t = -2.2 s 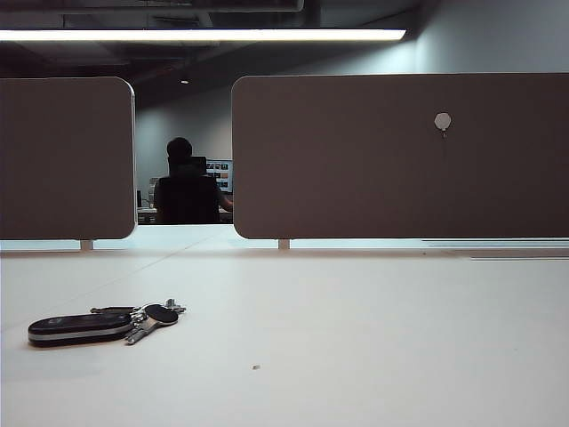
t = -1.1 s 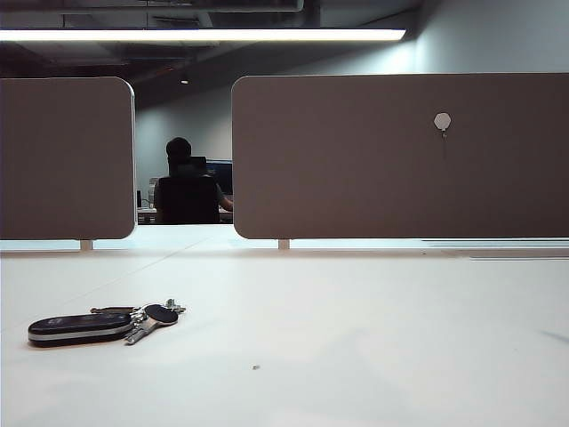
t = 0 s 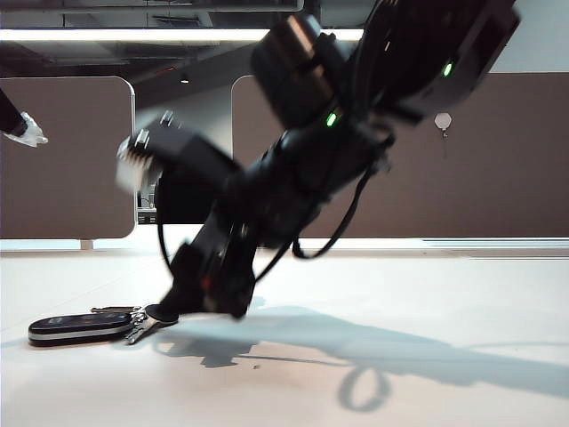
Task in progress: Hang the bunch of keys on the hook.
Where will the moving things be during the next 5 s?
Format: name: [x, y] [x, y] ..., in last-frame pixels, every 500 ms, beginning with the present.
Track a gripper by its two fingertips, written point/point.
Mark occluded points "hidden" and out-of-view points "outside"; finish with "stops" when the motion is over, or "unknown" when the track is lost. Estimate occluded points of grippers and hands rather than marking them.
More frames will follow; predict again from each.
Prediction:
robot's left gripper: outside/[25, 130] outside/[16, 145] outside/[9, 156] outside/[5, 135] outside/[5, 135] outside/[2, 123] outside/[12, 82] outside/[6, 91] outside/[5, 92] outside/[2, 77] outside/[0, 74]
robot's right gripper: [156, 309]/[186, 258] [189, 309]/[207, 257] [183, 303]/[185, 297] [175, 313]/[184, 286] [149, 308]/[153, 291] [150, 306]/[152, 295] [161, 317]/[165, 295] [160, 324]/[164, 302] [160, 312]/[161, 309] [179, 254]/[181, 254] [146, 214]/[180, 238]

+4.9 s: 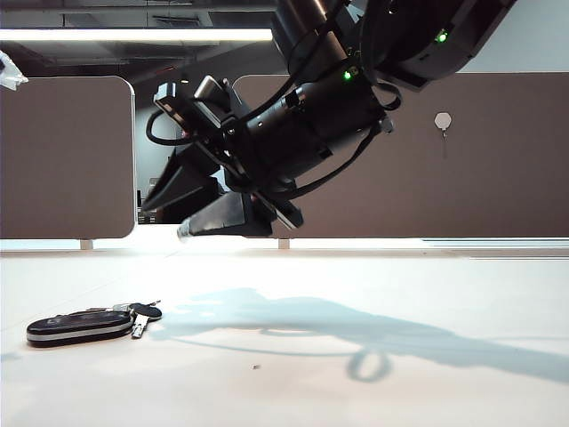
bunch of keys with black fob: [94, 325] [94, 325] [94, 325] [94, 325] [94, 325] [72, 326] [78, 307] [185, 225] [361, 125] [452, 123] [435, 147]
robot's left gripper: outside/[0, 74] outside/[0, 71] outside/[1, 68] outside outside outside outside outside [36, 18]/outside [80, 59]/[141, 28] [80, 64]/[141, 40]
robot's right gripper: [141, 210]/[176, 234] [142, 257]/[178, 279] [137, 278]/[172, 299] [130, 286]/[163, 310] [128, 290]/[160, 313] [122, 310]/[124, 312] [126, 296]/[129, 298] [163, 152]/[166, 154] [378, 39]/[381, 40] [442, 107]/[444, 108] [439, 114]/[441, 114]

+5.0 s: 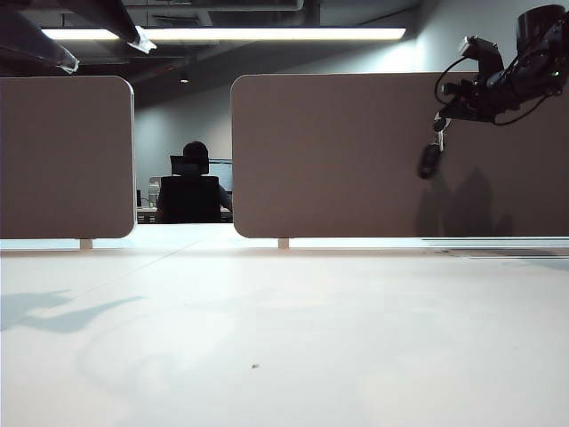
bunch of keys with black fob: [434, 149] [461, 166] [453, 161] [449, 162] [448, 168] [449, 193] [464, 241] [465, 246] stops
robot's left gripper: [79, 65]/[141, 41] [77, 70]/[139, 47] [74, 70]/[137, 48] [74, 70]/[137, 49] [113, 40]/[172, 16] [255, 79]/[300, 61] [273, 45]/[319, 29] [273, 70]/[320, 51] [274, 86]/[321, 67] [266, 92]/[313, 76] [265, 94]/[312, 78]
robot's right gripper: [439, 114]/[441, 114] [461, 135]/[463, 135] [436, 124]/[437, 124] [446, 126]/[447, 126] [447, 134]/[448, 134] [439, 130]/[440, 131] [451, 131]/[452, 132] [462, 187]/[470, 189] [437, 240]/[454, 233] [457, 239]/[472, 229] [453, 247]/[467, 236]

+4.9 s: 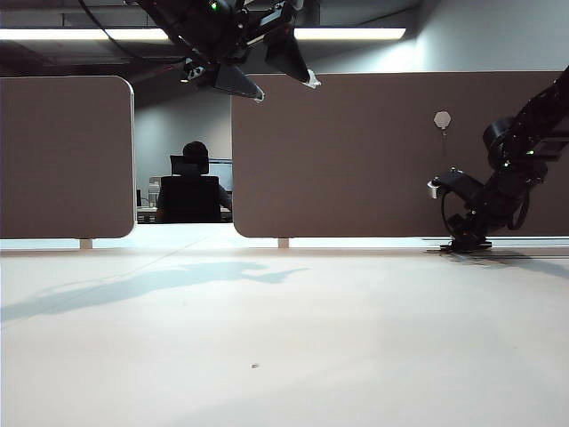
bunch of keys with black fob: [465, 246] [465, 246] [464, 247] [459, 237] [444, 203] [458, 175] [447, 160] [454, 173] [446, 170] [435, 161] [455, 176]
robot's left gripper: [265, 94]/[312, 78] [265, 95]/[312, 79] [264, 98]/[311, 82] [262, 99]/[310, 83] [262, 97]/[310, 82] [262, 97]/[310, 82] [264, 86]/[311, 71] [266, 76]/[312, 60] [271, 67]/[318, 51] stops
robot's right gripper: [454, 250]/[468, 240] [451, 248]/[461, 241] [450, 247]/[456, 243] [456, 233]/[458, 233] [446, 167]/[447, 167] [443, 146]/[444, 146] [440, 120]/[442, 120] [449, 137]/[450, 137] [448, 129]/[449, 130] [447, 126]/[448, 127] [448, 138]/[449, 139]

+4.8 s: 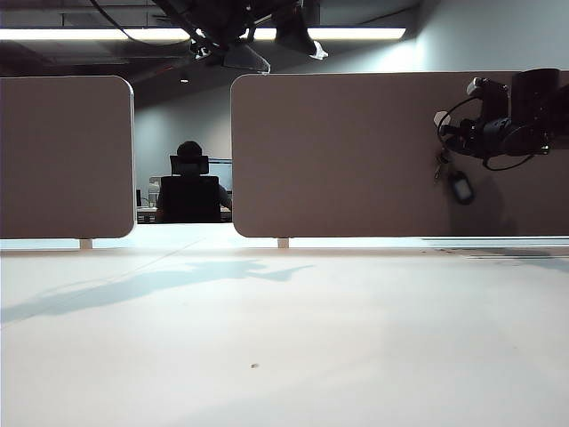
bunch of keys with black fob: [454, 177] [454, 175] [436, 174] [436, 166] [443, 164] [456, 172] [460, 171] [429, 165] [456, 164] [464, 171] [456, 164]
robot's right gripper: [446, 141]/[447, 142] [449, 141]/[450, 141] [440, 139]/[441, 140] [440, 132]/[441, 133] [449, 124]/[450, 124] [453, 143]/[455, 143] [450, 132]/[451, 132] [439, 130]/[440, 130] [443, 130]/[445, 130] [457, 135]/[459, 135] [452, 127]/[453, 127]

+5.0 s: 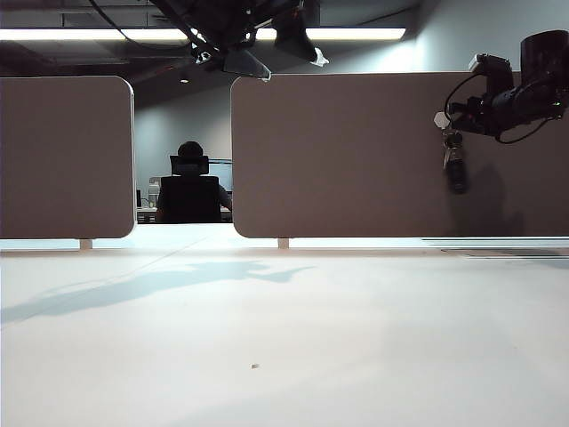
bunch of keys with black fob: [455, 164] [454, 161] [443, 168] [439, 174] [444, 176] stops
robot's left gripper: [272, 73]/[319, 57] [259, 130]/[308, 114] [258, 130]/[307, 114] [258, 130]/[307, 114] [260, 120]/[309, 105] [248, 8]/[248, 8] outside outside outside [11, 118]/[14, 115] [19, 201]/[23, 199]
robot's right gripper: [452, 126]/[453, 126] [444, 123]/[446, 124] [444, 131]/[445, 131] [450, 138]/[451, 139] [446, 142]/[466, 145] [447, 86]/[448, 86] outside outside outside outside outside

